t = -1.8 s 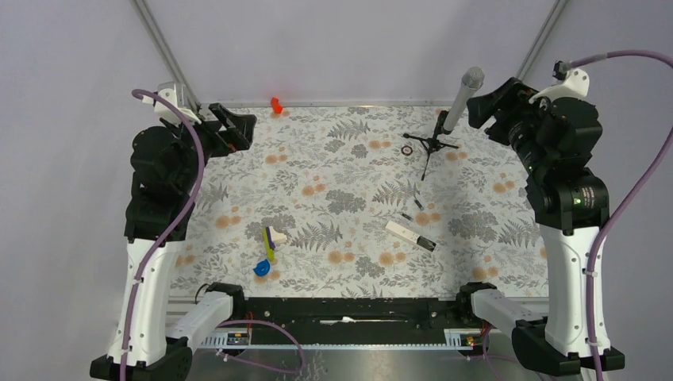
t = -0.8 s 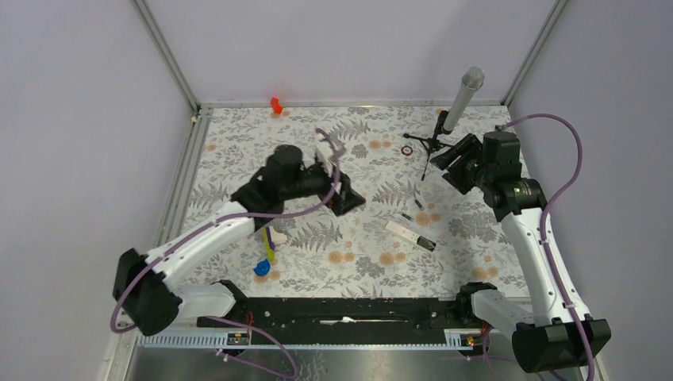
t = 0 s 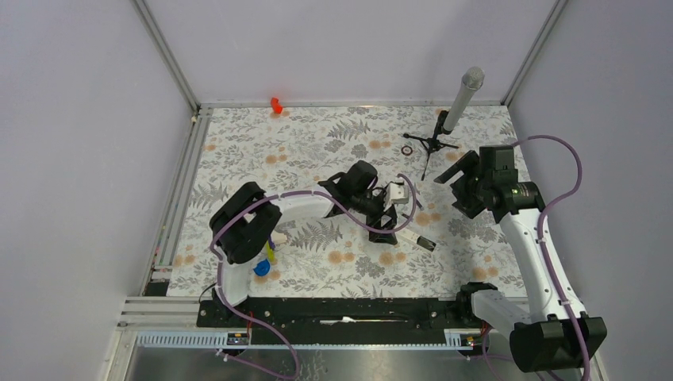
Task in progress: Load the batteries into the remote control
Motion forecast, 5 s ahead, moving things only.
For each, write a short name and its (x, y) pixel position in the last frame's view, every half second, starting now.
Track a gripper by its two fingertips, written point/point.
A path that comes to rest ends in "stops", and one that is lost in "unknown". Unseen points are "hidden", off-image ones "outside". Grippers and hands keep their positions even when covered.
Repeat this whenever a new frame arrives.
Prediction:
white remote control: (410, 236) (410, 236) (402, 233) (393, 230) (383, 212) (371, 158) (367, 133) (372, 132) (373, 133) (356, 168) (343, 190)
white battery cover: hidden hidden hidden hidden hidden (372, 159) (368, 134) (373, 133) (374, 133) (356, 168) (343, 190)
robot's left gripper: (397, 217)/(397, 243) (402, 217)/(403, 242) (400, 226)/(400, 245) (386, 235)/(386, 243) (364, 214)/(367, 220) (361, 169)/(364, 168) (362, 145)/(360, 141) (365, 148)/(363, 144) (348, 150)/(357, 148) (324, 133)/(338, 155) (333, 170)/(334, 183)
robot's right gripper: (437, 180)/(454, 202) (437, 184)/(450, 208) (436, 185)/(449, 209) (436, 185)/(449, 209) (425, 180)/(437, 203) (384, 156)/(395, 171) (376, 137)/(383, 149) (362, 136)/(365, 140) (366, 136)/(370, 137) (355, 175)/(359, 170) (340, 200)/(343, 195)

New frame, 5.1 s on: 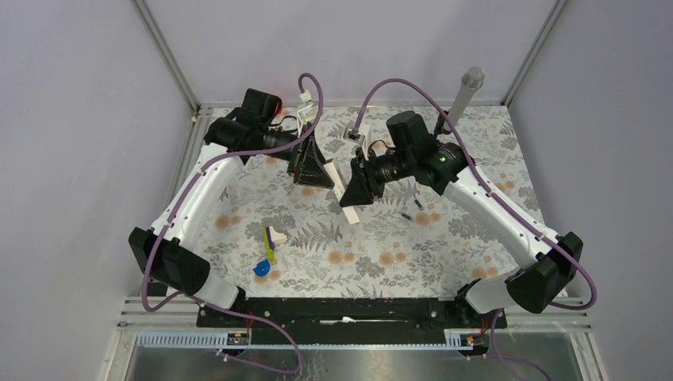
white remote control: (342, 193) (340, 199) (338, 200) (338, 202) (336, 200) (325, 162) (319, 135) (318, 130) (318, 130) (315, 130) (313, 131)
white battery cover: (342, 193) (340, 199) (338, 200) (338, 202) (336, 200) (326, 162) (320, 134) (319, 128) (320, 129) (316, 129) (314, 130)
robot's left gripper: (333, 172)/(334, 184) (334, 179)/(333, 187) (334, 184)/(334, 189) (333, 186)/(332, 191) (331, 182)/(331, 188) (305, 137)/(308, 146) (305, 124)/(306, 135) (303, 119)/(304, 129) (302, 116)/(303, 126) (300, 119)/(302, 128) (296, 119)/(298, 128)
robot's right gripper: (340, 202)/(342, 196) (338, 209)/(338, 203) (337, 211)/(338, 204) (337, 213)/(337, 207) (335, 219)/(338, 198) (351, 148)/(358, 149) (342, 121)/(335, 140) (337, 126)/(330, 135) (338, 127)/(331, 134) (340, 129)/(332, 139) (340, 127)/(332, 142)

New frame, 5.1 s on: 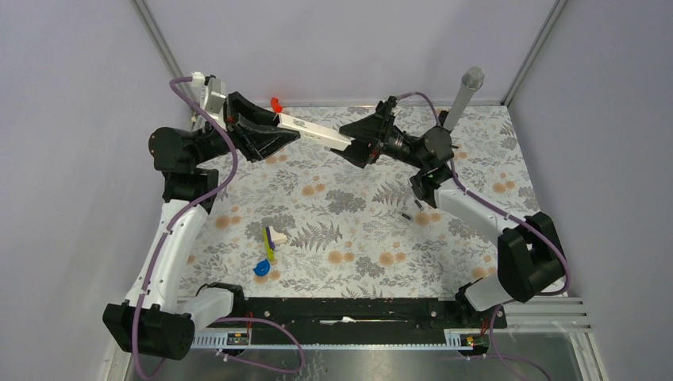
white remote control: (312, 132) (312, 139) (312, 142) (310, 144) (308, 162) (304, 186) (303, 183) (301, 183) (301, 187) (300, 185) (302, 177)
white battery cover: (314, 130) (313, 138) (313, 139) (313, 136) (319, 147) (337, 186) (353, 219) stops
robot's left gripper: (296, 120)/(298, 130) (299, 128)/(301, 138) (298, 131)/(301, 140) (298, 133)/(301, 142) (297, 154)/(301, 161) (295, 176)/(300, 182) (294, 174)/(299, 179) (298, 166)/(301, 174) (301, 182)/(300, 191) (300, 182)/(299, 191) (286, 149)/(300, 157)
robot's right gripper: (340, 128)/(332, 146) (340, 141)/(339, 148) (343, 142)/(344, 145) (346, 139)/(346, 139) (352, 144)/(352, 144) (363, 182)/(363, 182) (373, 210)/(381, 216) (360, 185)/(377, 186) (324, 201)/(329, 180) (315, 213)/(316, 205) (311, 189)/(315, 182)

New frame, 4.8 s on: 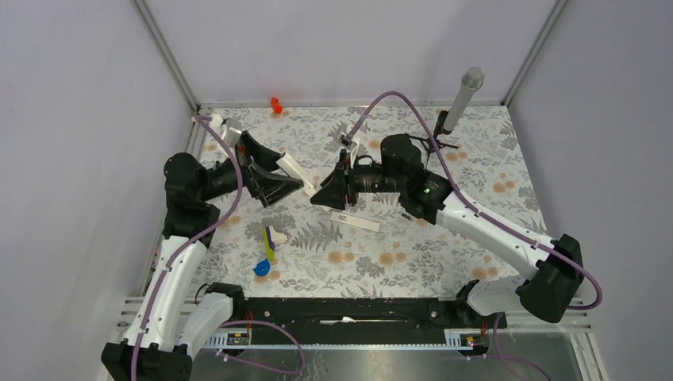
white remote control: (300, 177) (306, 178) (311, 176) (311, 177) (303, 176) (306, 182) (311, 191) (311, 194) (311, 194) (310, 192) (314, 189)
robot's left gripper: (294, 158)/(303, 180) (304, 160)/(315, 156) (308, 163)/(316, 158) (312, 165)/(316, 164) (295, 161)/(300, 161) (308, 167)/(312, 169) (314, 176)/(317, 180) (317, 180)/(318, 184) (317, 179)/(318, 183) (315, 176)/(317, 180) (314, 174)/(317, 173)
robot's right gripper: (310, 199)/(313, 191) (307, 192)/(314, 185) (318, 193)/(326, 188) (307, 197)/(330, 183) (382, 197)/(402, 196) (396, 222)/(414, 218) (399, 221)/(416, 215) (403, 216)/(408, 215) (399, 218)/(409, 215) (406, 217)/(407, 217) (371, 193)/(372, 193)

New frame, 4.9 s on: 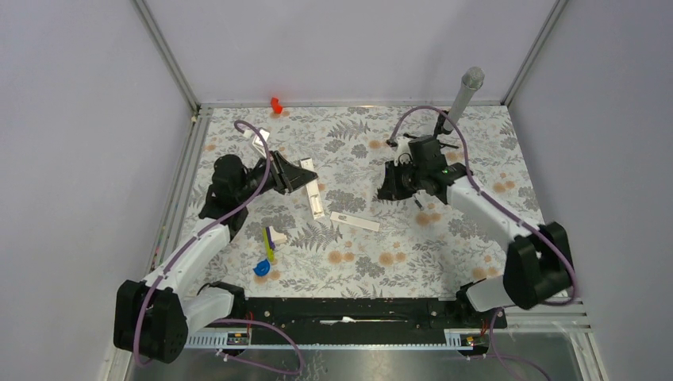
white remote control: (312, 188) (322, 193) (330, 199) (324, 200) (311, 201) (305, 204) stops
robot's left gripper: (313, 173)/(316, 173) (325, 182)/(328, 182) (331, 187)/(334, 184) (318, 185)/(322, 182) (304, 187)/(308, 184) (298, 190)/(302, 188) stops
robot's right gripper: (379, 196)/(379, 196) (344, 218)/(345, 215) (341, 193)/(342, 192) (355, 210)/(364, 207) (365, 193)/(379, 188) (360, 179)/(373, 175) (376, 179)/(378, 179) (390, 201)/(400, 201) (396, 197)/(405, 198) (413, 205)/(416, 205) (402, 207)/(405, 208)

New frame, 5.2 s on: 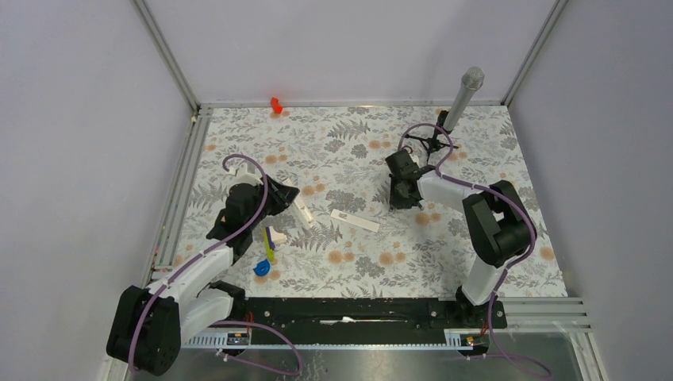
small dark battery: (391, 206) (375, 202) (369, 201) (371, 202) (371, 202) (372, 203) (373, 206) (374, 211) (373, 213) hidden hidden
robot's right gripper: (395, 207)/(397, 207) (382, 201)/(390, 201) (365, 192)/(378, 191) (379, 195)/(385, 194) (379, 196)/(389, 194) (366, 188)/(377, 186) (373, 197)/(380, 195) (377, 210)/(382, 208) (371, 210)/(382, 206) (375, 216)/(379, 214) (374, 213)/(375, 213)

